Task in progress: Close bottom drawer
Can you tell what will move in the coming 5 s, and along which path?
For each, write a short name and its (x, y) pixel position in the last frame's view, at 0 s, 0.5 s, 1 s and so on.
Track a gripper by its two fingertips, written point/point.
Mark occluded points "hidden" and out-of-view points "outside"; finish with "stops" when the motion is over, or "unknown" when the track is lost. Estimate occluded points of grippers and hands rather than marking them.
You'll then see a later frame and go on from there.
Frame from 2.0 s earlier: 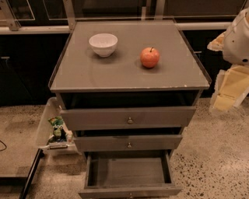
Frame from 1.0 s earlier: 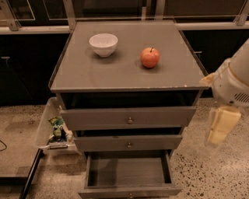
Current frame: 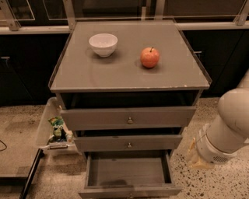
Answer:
robot gripper with yellow fingers: (189, 151)/(191, 166) (189, 152)/(191, 167) (184, 159)/(185, 173) (179, 165)/(179, 178) (177, 169)/(177, 178) (174, 171)/(174, 179) (167, 177)/(167, 182) (163, 178)/(163, 182) (159, 178)/(160, 183) (157, 182)/(157, 186) (155, 187)/(156, 191)

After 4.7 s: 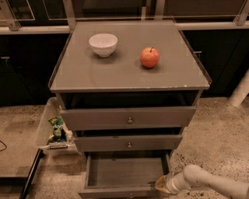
gray wooden drawer with brass knob: (129, 175) (129, 175) (129, 175) (129, 175) (129, 175) (129, 175) (129, 170) (129, 164) (128, 160) (128, 156) (128, 154)
robot gripper with yellow fingers: (156, 183)/(156, 188) (155, 188)/(155, 192) (155, 192)/(155, 196) (154, 195)/(155, 197) (154, 195)/(155, 197) (154, 194)/(155, 197) (153, 188)/(155, 197) (152, 180)/(155, 194) (150, 175)/(151, 180) (150, 169)/(151, 173) (151, 167)/(151, 171)

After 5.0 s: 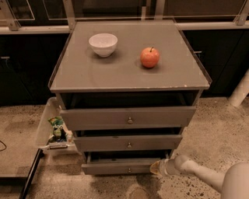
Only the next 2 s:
gray wooden drawer with brass knob: (128, 154) (128, 154) (128, 151) (128, 148) (128, 148)
robot gripper with yellow fingers: (151, 167)/(151, 171) (150, 169)/(150, 173) (150, 164)/(151, 180) (151, 158)/(153, 187) (155, 157)/(156, 189)

